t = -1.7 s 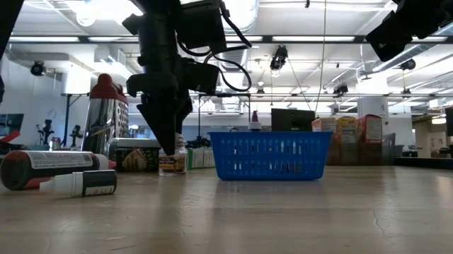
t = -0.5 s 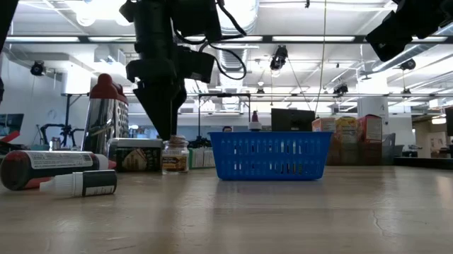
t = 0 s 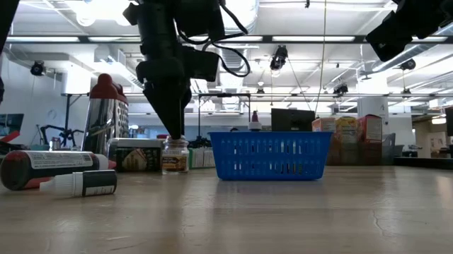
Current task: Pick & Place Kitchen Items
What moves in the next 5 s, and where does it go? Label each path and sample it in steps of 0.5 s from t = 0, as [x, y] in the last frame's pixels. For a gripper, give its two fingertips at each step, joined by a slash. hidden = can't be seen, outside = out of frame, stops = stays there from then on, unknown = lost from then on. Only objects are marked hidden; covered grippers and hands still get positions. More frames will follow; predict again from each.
small glass spice jar: [175, 155] [175, 155] [175, 155] [175, 155] [171, 154] [151, 142] [113, 97] [51, 33] hidden hidden hidden
robot's left gripper: [178, 136]/[174, 136] [179, 137]/[176, 139] [177, 143]/[174, 145] [176, 145]/[174, 147] [176, 145]/[173, 147] [155, 136]/[150, 137] [127, 91]/[118, 85] [50, 27]/[22, 3] outside outside outside

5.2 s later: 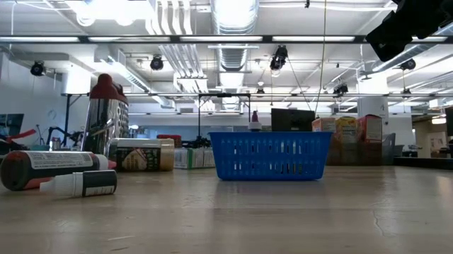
robot's left gripper: outside outside outside outside outside outside outside outside [95, 21]/outside [155, 55]/[158, 45] [168, 66]/[173, 63]

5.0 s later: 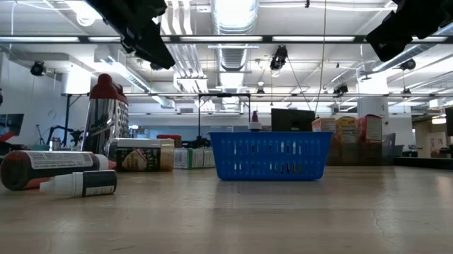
robot's left gripper: [168, 66]/[173, 63] [168, 57]/[169, 52] [158, 57]/[163, 49] [137, 53]/[145, 43] [127, 67]/[133, 60] [136, 45]/[134, 32] [138, 51]/[135, 38] [126, 47]/[118, 31] [129, 65]/[117, 46] [108, 107]/[107, 91] [101, 130]/[104, 120]
robot's right gripper: [367, 41]/[367, 41] [367, 41]/[367, 41] [367, 41]/[367, 41] [367, 40]/[367, 41] [367, 41]/[367, 41] [367, 40]/[367, 41] [367, 40]/[367, 40] [356, 27]/[356, 27] [340, 45]/[340, 45] stops

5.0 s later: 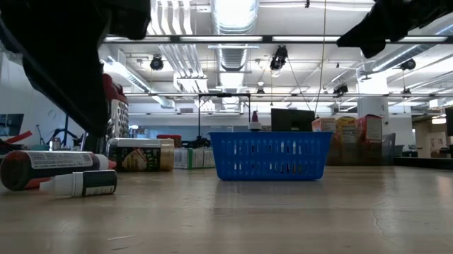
small dark bottle with white cap: [80, 183] [80, 183] [80, 183] [80, 183] [81, 183] [86, 183] [106, 168] [185, 99] [248, 43] hidden [323, 1]
robot's left gripper: [101, 130]/[104, 120] [96, 149]/[96, 142] [66, 180]/[64, 181] [65, 188]/[64, 192] [63, 194]/[60, 199] [68, 191]/[63, 194] [84, 185]/[74, 190] [192, 73]/[188, 80] [242, 37]/[237, 43] outside outside
robot's right gripper: [337, 45]/[337, 45] [336, 48]/[336, 48] [337, 50]/[337, 50] [337, 51]/[337, 51] [337, 51]/[337, 51] [337, 51]/[337, 51] [337, 52]/[337, 52] [339, 58]/[339, 58] [345, 27]/[345, 27] [350, 18]/[350, 18] outside

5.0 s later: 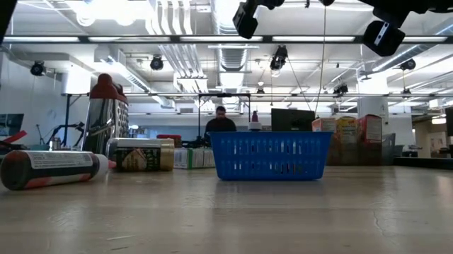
small dark bottle with white cap: [323, 1] [331, 0] [332, 0] [332, 0] [331, 1] [331, 3] [331, 3] [338, 8] [341, 73] [316, 54] [306, 46]
robot's left gripper: outside outside outside outside outside outside outside/[304, 4] outside [266, 26]/[271, 13] [267, 40]/[274, 23] [276, 35]/[281, 21]
robot's right gripper: outside outside/[342, 23] outside/[333, 13] outside/[320, 15] outside/[322, 5] outside/[322, 6] outside/[323, 7] [334, 12]/[331, 19] [343, 78]/[340, 83] [311, 59]/[308, 64] [307, 53]/[303, 58]

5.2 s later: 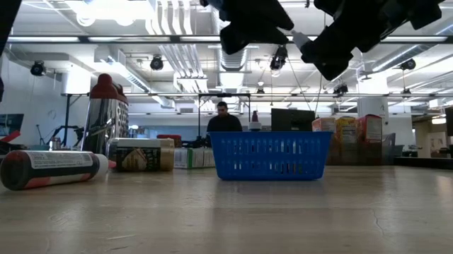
small dark bottle with white cap: [306, 46] [304, 48] [303, 49] [303, 49] [302, 50] [282, 74] [256, 103] [231, 133] [230, 142] [230, 151] [229, 159]
robot's left gripper: [280, 44]/[285, 32] [286, 47]/[290, 35] [292, 54]/[296, 44] [294, 51]/[297, 44] [294, 51]/[296, 45] [268, 65]/[269, 61] [230, 100]/[232, 98] [224, 123]/[225, 123] [223, 145]/[224, 145] [224, 150]/[225, 150] [225, 152]/[226, 153]
robot's right gripper: [307, 54]/[304, 60] [305, 57]/[302, 62] [305, 57]/[301, 62] [305, 57]/[302, 62] [305, 57]/[302, 63] [316, 73]/[308, 88] [338, 107]/[334, 117] [332, 96]/[331, 104] [336, 96]/[335, 105] stops

